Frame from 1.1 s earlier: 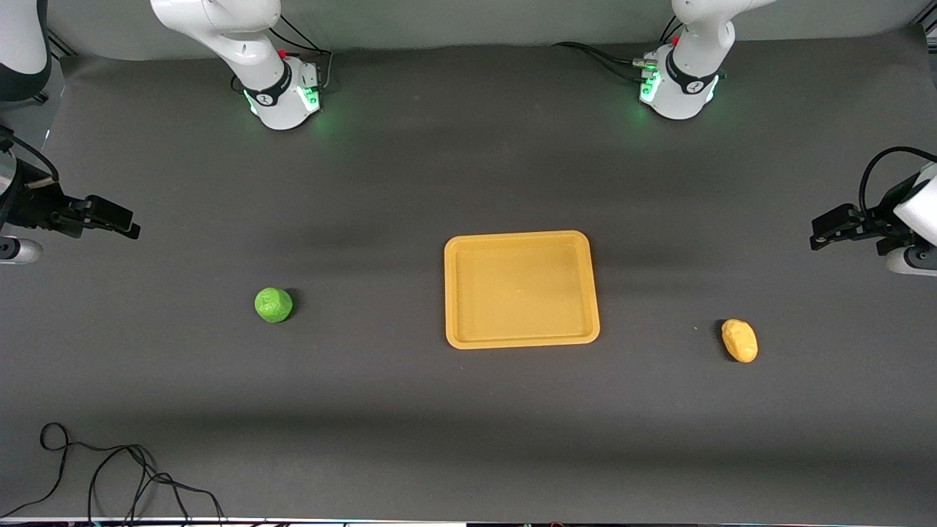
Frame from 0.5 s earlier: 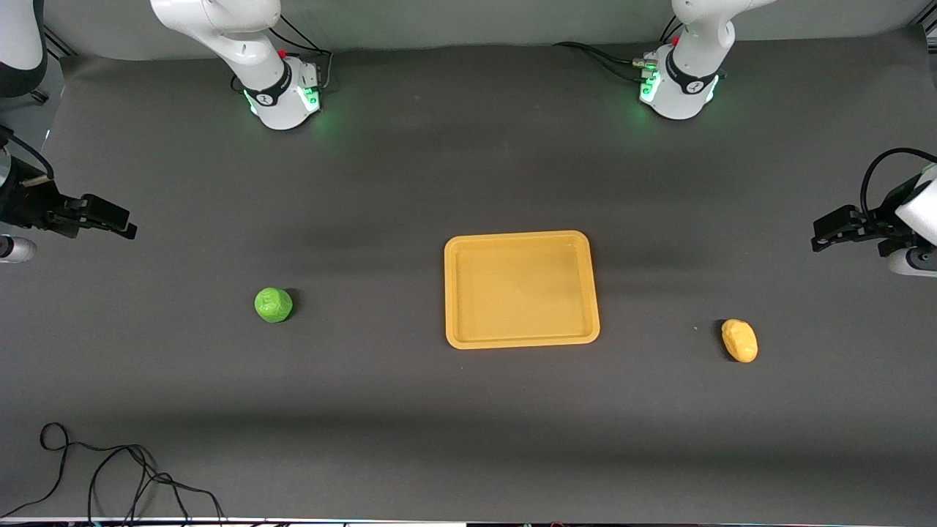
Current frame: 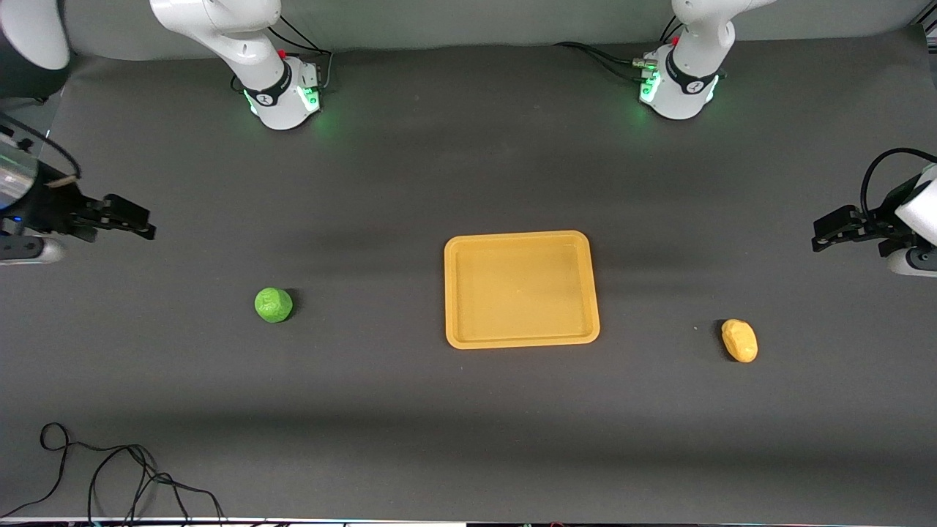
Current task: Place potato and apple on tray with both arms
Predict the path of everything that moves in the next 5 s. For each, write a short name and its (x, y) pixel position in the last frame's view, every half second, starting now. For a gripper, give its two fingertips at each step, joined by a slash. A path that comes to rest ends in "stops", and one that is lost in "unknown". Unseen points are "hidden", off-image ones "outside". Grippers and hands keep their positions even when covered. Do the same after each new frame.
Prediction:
green apple: (272, 305) (272, 305) (272, 305) (272, 305) (272, 305) (272, 305) (271, 306) (262, 309) (210, 292) (195, 277) (220, 274)
yellow potato: (739, 340) (739, 340) (739, 340) (739, 340) (739, 340) hidden hidden hidden (574, 293) stops
robot's left gripper: (817, 246)/(879, 250) (817, 249)/(879, 254) (760, 293)/(808, 298) (722, 309)/(762, 314) (717, 336)/(749, 341) (712, 330)/(735, 330) (611, 304)/(635, 303) (565, 277)/(587, 276) (567, 287)/(590, 286) (560, 291)/(595, 290) (636, 327)/(682, 323)
robot's right gripper: (99, 237)/(153, 235) (134, 255)/(187, 250) (173, 287)/(221, 282) (218, 302)/(259, 298) (242, 306)/(280, 302) (253, 306)/(289, 302) (253, 306)/(289, 303) (257, 311)/(283, 309) (198, 297)/(230, 294) (166, 277)/(201, 273) (206, 274)/(242, 270)

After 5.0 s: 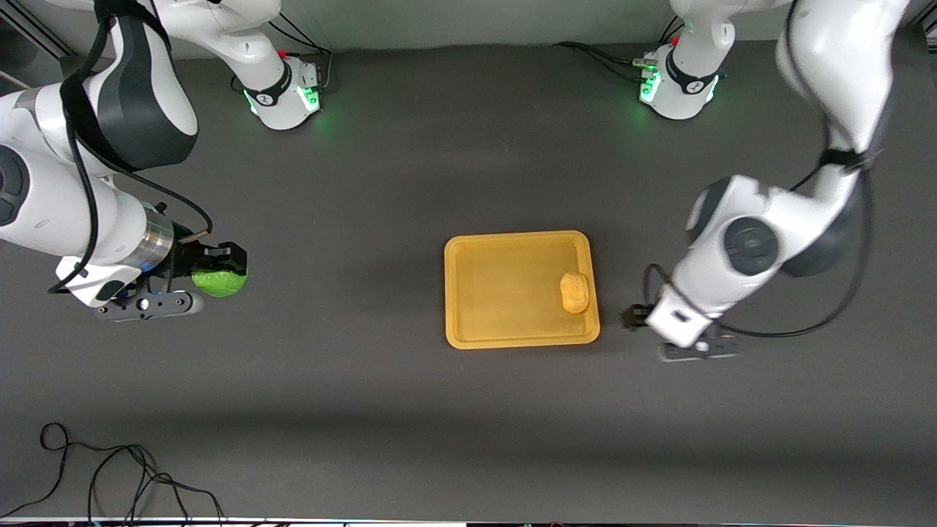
green apple: (218, 274) (337, 260) (456, 246) hidden hidden (512, 288) stops
robot's left gripper: (633, 327)/(679, 322) (788, 298)/(848, 297) (808, 284)/(869, 285) (817, 268)/(877, 270) (809, 247)/(870, 253) (805, 247)/(865, 253) (812, 247)/(874, 253) (811, 247)/(873, 255) (801, 247)/(863, 256) (814, 248)/(877, 255) (815, 250)/(877, 254)
robot's right gripper: (206, 274)/(242, 270) (306, 266)/(341, 266) (456, 235)/(490, 239) (503, 257)/(532, 260) (501, 280)/(528, 282) (496, 284)/(536, 288) (442, 250)/(491, 261) (312, 235)/(368, 244) (152, 241)/(208, 244) (86, 237)/(140, 241) (80, 234)/(133, 238)

